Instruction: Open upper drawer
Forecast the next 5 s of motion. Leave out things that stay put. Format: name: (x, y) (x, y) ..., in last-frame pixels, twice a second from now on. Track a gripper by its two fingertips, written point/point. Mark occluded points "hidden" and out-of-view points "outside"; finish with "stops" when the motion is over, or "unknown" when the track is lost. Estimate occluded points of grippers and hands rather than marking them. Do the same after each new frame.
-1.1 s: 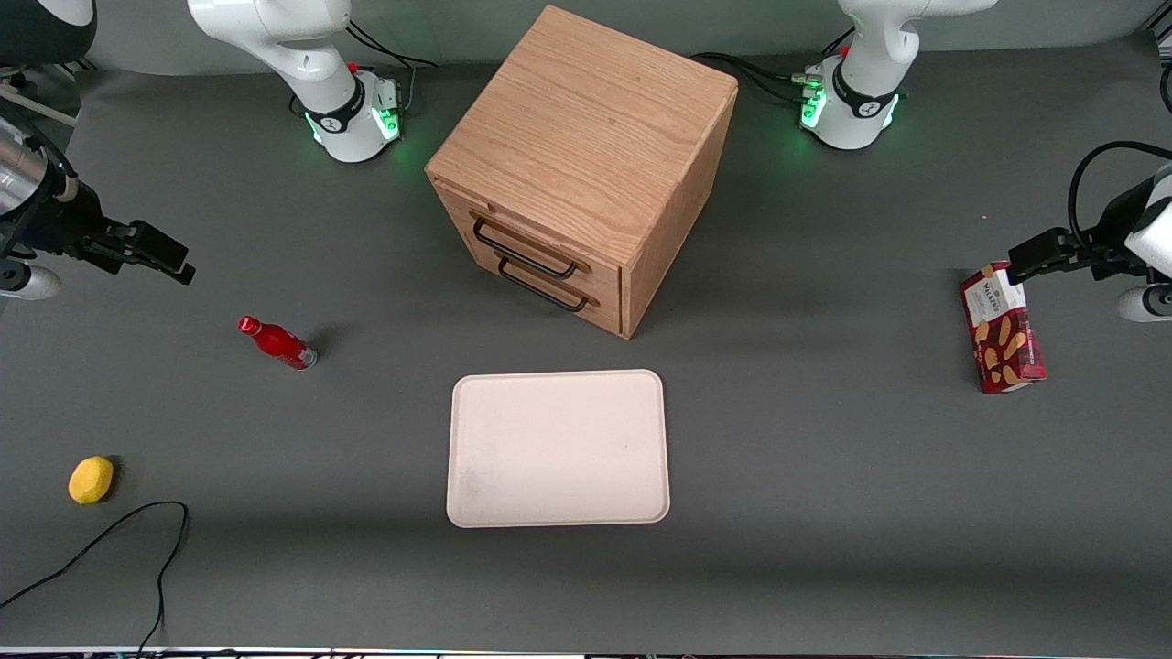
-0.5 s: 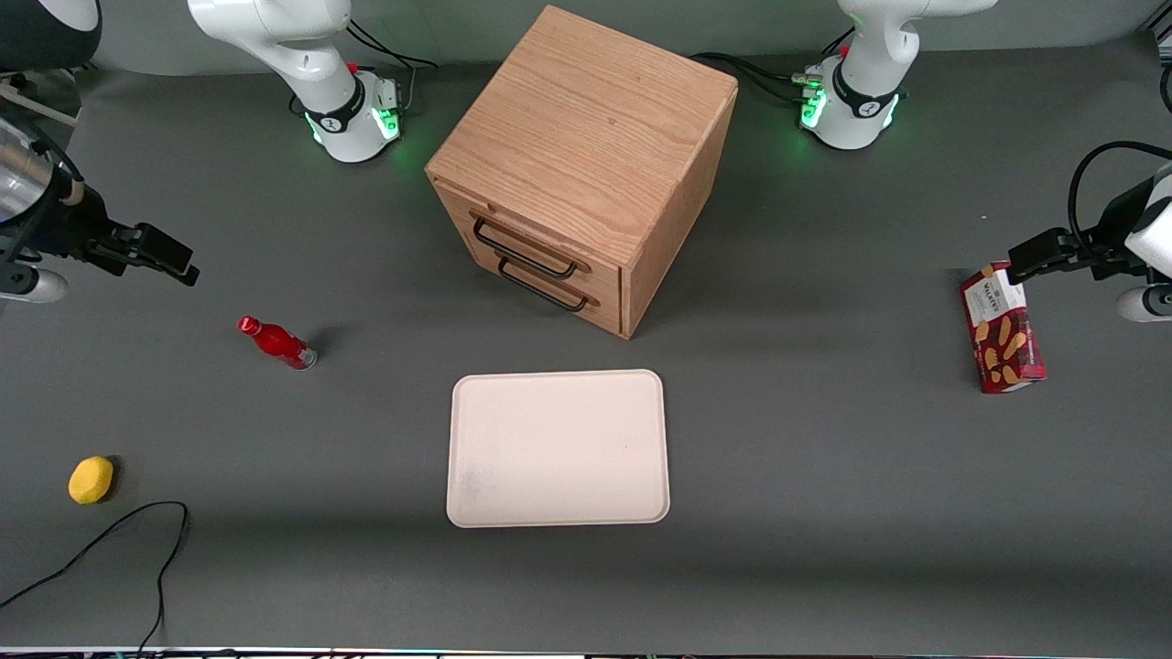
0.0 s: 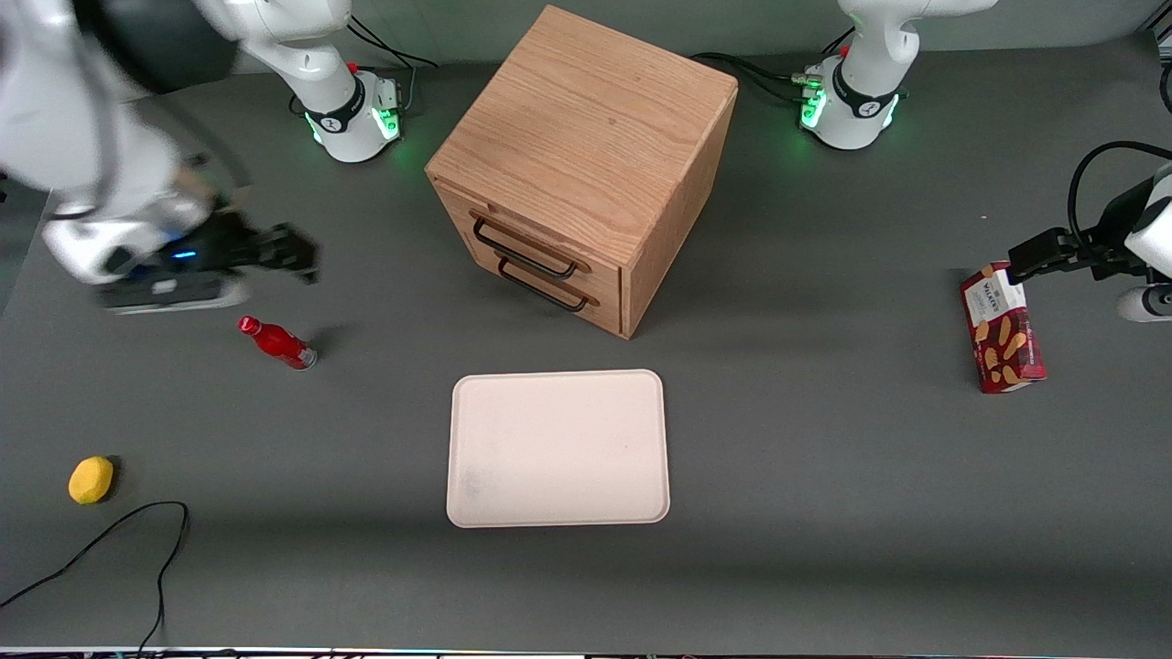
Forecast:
wooden upper drawer with black handle: (569, 185) (569, 185) (569, 185) (569, 185) (569, 185) (569, 186) (542, 228) (519, 263) (506, 280) (494, 297) (487, 307)
gripper: (242, 283)/(310, 278) (407, 259)/(459, 214) (459, 259)/(497, 206) (492, 287)/(525, 238) (495, 295)/(525, 247) (495, 309)/(525, 262) (459, 349)/(494, 303) (414, 391)/(454, 346) (387, 414)/(431, 370) (378, 422)/(423, 379) (370, 429)/(416, 386)

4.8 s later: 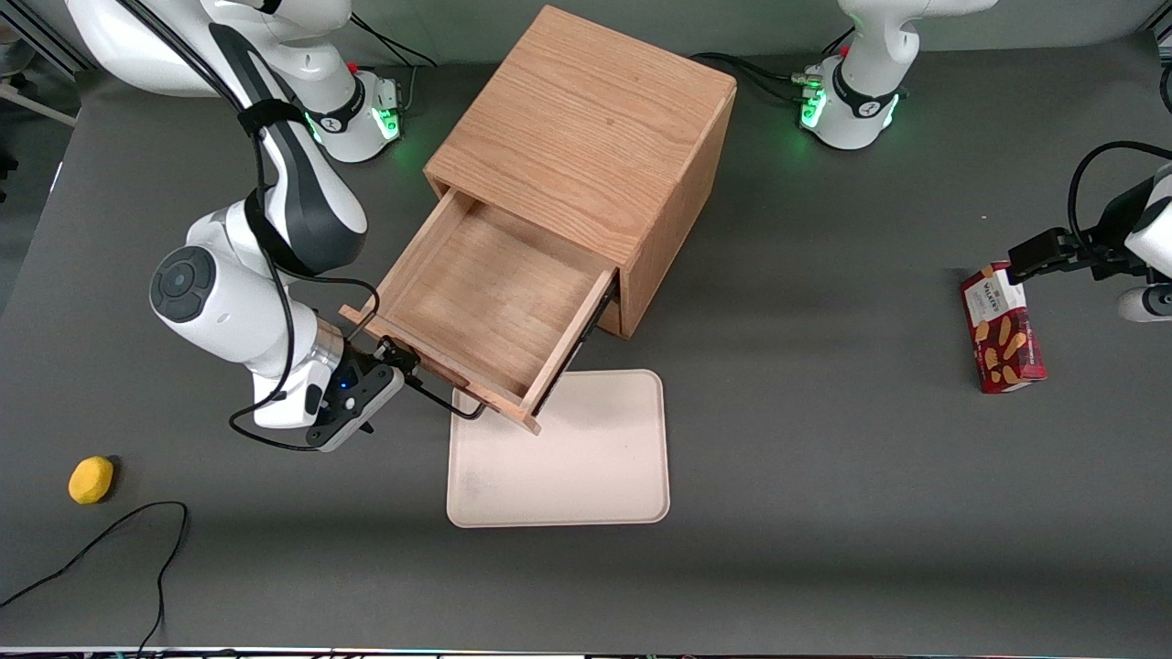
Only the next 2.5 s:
gripper: (372, 427)/(417, 385) (370, 429)/(416, 386) (382, 411)/(424, 367) (366, 414)/(407, 367) (163, 381)/(227, 347) (119, 293)/(184, 298)

